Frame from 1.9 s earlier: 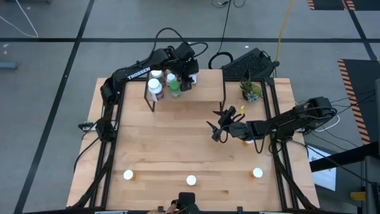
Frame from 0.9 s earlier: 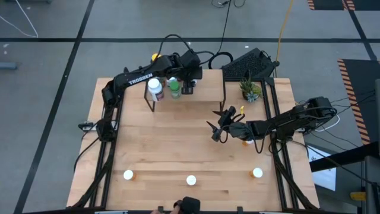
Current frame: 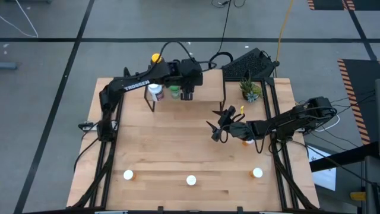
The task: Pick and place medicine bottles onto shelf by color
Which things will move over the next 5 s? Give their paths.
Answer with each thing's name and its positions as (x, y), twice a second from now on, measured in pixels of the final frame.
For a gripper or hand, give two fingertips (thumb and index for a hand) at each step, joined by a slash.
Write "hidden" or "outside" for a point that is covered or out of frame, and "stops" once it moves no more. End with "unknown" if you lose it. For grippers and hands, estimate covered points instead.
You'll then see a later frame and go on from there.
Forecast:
orange pill bottle with white cap: (191, 180) (191, 180) (191, 180) (191, 180) (191, 180) (191, 180) (191, 160) (196, 101) (196, 89) stops
robot's left gripper: (194, 76)/(193, 84) (186, 102)/(187, 112) (194, 165)/(191, 175) (194, 175)/(190, 192) (195, 174)/(191, 189) (194, 176)/(192, 185) (194, 156)/(194, 166) (198, 95)/(200, 104) (197, 81)/(200, 89) (193, 83)/(196, 91) (193, 84)/(196, 92)
robot's right gripper: (206, 121)/(212, 111) (201, 142)/(202, 131) (205, 158)/(204, 146) (207, 162)/(207, 150) (207, 160)/(207, 149) (207, 160)/(207, 148) (207, 157)/(208, 146) (207, 153)/(208, 142) (207, 150)/(210, 139) stops

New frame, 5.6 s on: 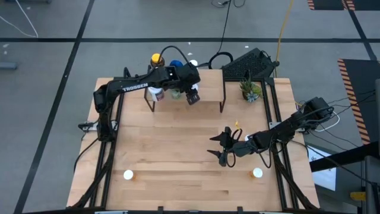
orange pill bottle with white cap: (129, 175) (129, 175) (129, 175) (129, 175) (129, 175) hidden hidden hidden hidden (137, 168) hidden
robot's left gripper: (191, 84)/(196, 91) (190, 82)/(196, 92) (189, 80)/(195, 90) (185, 76)/(191, 88) (151, 114)/(158, 127) (134, 156)/(140, 168) (127, 167)/(134, 178) (127, 171)/(135, 181) (127, 169)/(133, 176) (133, 167)/(140, 173) (159, 141)/(164, 148)
robot's right gripper: (207, 150)/(210, 139) (207, 150)/(210, 139) (207, 150)/(210, 139) (205, 148)/(207, 137) (203, 146)/(205, 135) (201, 138)/(203, 127) (201, 139)/(203, 128) (201, 139)/(203, 128) (201, 139)/(203, 128) (201, 140)/(203, 128) (205, 139)/(208, 128)

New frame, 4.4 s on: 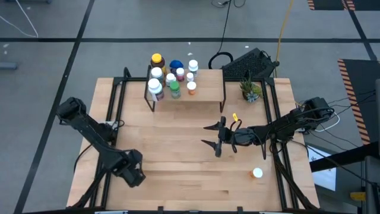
orange pill bottle with white cap: (137, 168) hidden (185, 124) (196, 95) (202, 83) (204, 98) (204, 106) (213, 90) (211, 82) (206, 80) (203, 79)
robot's left gripper: (129, 169)/(135, 174) (151, 150)/(156, 156) (182, 120)/(185, 127) (196, 84)/(199, 92) (201, 73)/(203, 82) (203, 93)/(202, 102) (205, 100)/(202, 110) (209, 84)/(210, 94) (210, 75)/(212, 84) (202, 75)/(204, 83) (201, 74)/(203, 82)
robot's right gripper: (201, 139)/(203, 128) (203, 138)/(206, 127) (207, 138)/(211, 128) (206, 134)/(211, 124) (207, 130)/(212, 121) (212, 113)/(217, 102) (211, 113)/(214, 102) (209, 122)/(213, 112) (203, 142)/(205, 131) stops

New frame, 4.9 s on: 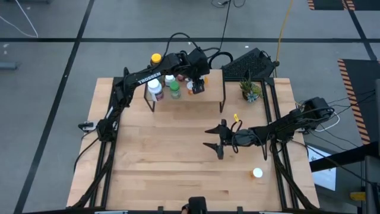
orange pill bottle with white cap: (192, 88) (192, 88) (192, 88) (192, 88) (192, 88) (191, 88) (190, 89) (188, 99) (194, 117) (196, 121) (197, 121)
robot's left gripper: (201, 74)/(203, 82) (201, 74)/(203, 82) (201, 74)/(203, 82) (201, 72)/(203, 83) (200, 71)/(202, 83) (200, 79)/(200, 83) (198, 81)/(198, 81) (200, 79)/(200, 79) (197, 77)/(198, 83) (189, 106)/(189, 116) (182, 124)/(183, 133)
robot's right gripper: (203, 142)/(205, 132) (203, 143)/(205, 132) (203, 143)/(205, 132) (203, 143)/(205, 132) (203, 143)/(205, 132) (203, 143)/(205, 132) (203, 143)/(205, 132) (203, 143)/(205, 132) (203, 143)/(205, 132) (205, 138)/(208, 128) (207, 107)/(211, 96)

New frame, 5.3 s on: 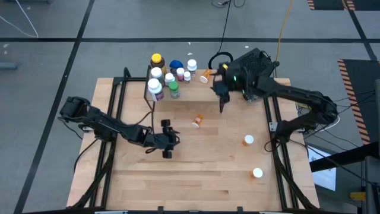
orange pill bottle with white cap: (206, 76) (206, 76) (204, 74) (204, 75) (205, 77) (206, 84) (205, 112) (203, 134) (201, 145) (200, 143) (199, 141)
hand on the right: outside (233, 208)/(228, 194) (230, 201)/(223, 187) (228, 199)/(221, 186) (227, 201)/(221, 190) (232, 209)/(226, 200) outside outside outside outside outside
robot's left gripper: (180, 132)/(180, 141) (177, 130)/(178, 138) (178, 127)/(179, 135) (178, 126)/(179, 134) (178, 126)/(179, 134) (179, 126)/(180, 134) (186, 124)/(188, 132) (196, 136)/(194, 149) (201, 140)/(198, 153) (201, 140)/(199, 151) (201, 136)/(200, 147)
robot's right gripper: (211, 87)/(211, 76) (208, 78)/(206, 68) (207, 77)/(204, 66) (205, 78)/(202, 67) (204, 81)/(202, 72) (205, 86)/(204, 79) (204, 120)/(201, 113) (200, 146)/(198, 138) (200, 149)/(198, 141) (199, 149)/(197, 140) (198, 144)/(197, 136)

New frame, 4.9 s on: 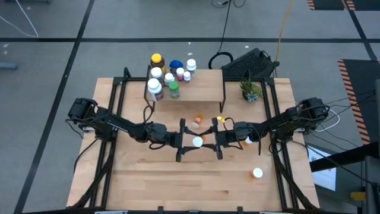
orange pill bottle with white cap: (199, 141) (195, 142) (193, 143) (192, 144) (192, 144) (193, 146) (194, 149) (195, 150) (197, 149) stops
robot's left gripper: (201, 136)/(200, 148) (200, 135)/(199, 145) (194, 140)/(193, 149) (195, 140)/(194, 149) (195, 140)/(194, 149) (195, 142)/(194, 152) (197, 148)/(195, 157) (196, 147)/(194, 158) (194, 144)/(192, 157) (193, 138)/(193, 151) (193, 138)/(193, 151)
robot's right gripper: (198, 144)/(197, 136) (198, 142)/(199, 128) (199, 146)/(200, 132) (195, 149)/(196, 135) (193, 150)/(193, 139) (194, 150)/(193, 141) (195, 154)/(195, 146) stops

